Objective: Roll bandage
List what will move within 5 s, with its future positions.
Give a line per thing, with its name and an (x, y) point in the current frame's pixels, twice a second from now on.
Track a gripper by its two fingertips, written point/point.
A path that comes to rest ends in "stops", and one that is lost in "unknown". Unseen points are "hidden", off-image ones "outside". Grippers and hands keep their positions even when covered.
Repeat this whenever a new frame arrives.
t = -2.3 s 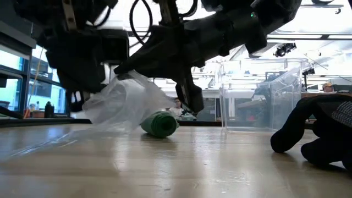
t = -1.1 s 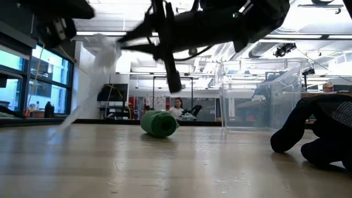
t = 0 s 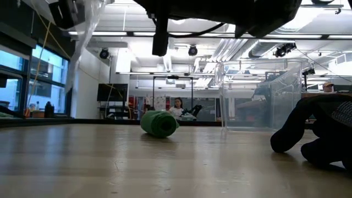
clear plastic bag: (84, 28) (81, 19) (103, 29) (99, 32) (88, 29) (92, 29) (90, 29) (91, 29) (95, 29) (107, 29) (111, 25)

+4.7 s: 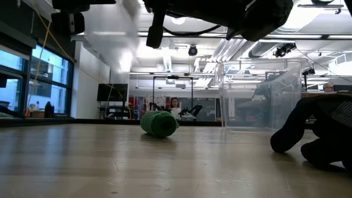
clear plastic bag: (111, 29) (111, 23) (97, 11) (95, 40) (86, 54) (72, 57) (95, 82) (96, 99) (101, 121) (124, 132) (106, 121)
robot's left gripper: outside outside outside outside (77, 19)/(76, 1) outside (88, 25)/(75, 14) (82, 88)/(72, 88) (98, 97)/(89, 101) (93, 133)/(83, 140) (66, 144)/(65, 145)
robot's right gripper: outside outside outside outside (103, 10)/(104, 22) (104, 9)/(104, 15) (106, 21)/(107, 34) (113, 49)/(115, 60) (111, 55)/(114, 66) (108, 41)/(110, 52) (107, 20)/(109, 32)

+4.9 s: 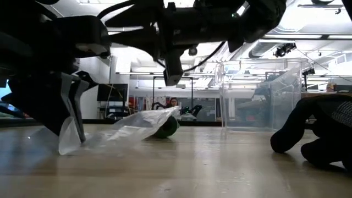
clear plastic bag: (113, 133) (80, 71) hidden hidden hidden hidden hidden hidden hidden hidden hidden
robot's left gripper: (67, 147)/(66, 147) (52, 76)/(51, 76) outside outside outside outside outside outside outside outside outside
robot's right gripper: (106, 26)/(108, 38) outside/(155, 1) outside outside outside outside outside outside outside outside outside

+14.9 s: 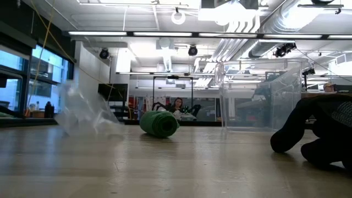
clear plastic bag: (86, 114) (88, 113) (88, 113) (80, 114) (88, 70) (112, 2) (110, 2) (112, 2) hidden hidden hidden
robot's left gripper: outside outside (112, 65)/(99, 51) (99, 122)/(85, 118) (107, 88)/(107, 88) outside outside outside outside outside outside
robot's right gripper: outside outside/(195, 0) (269, 8)/(270, 27) (301, 5)/(300, 30) outside/(282, 18) outside outside outside outside outside outside

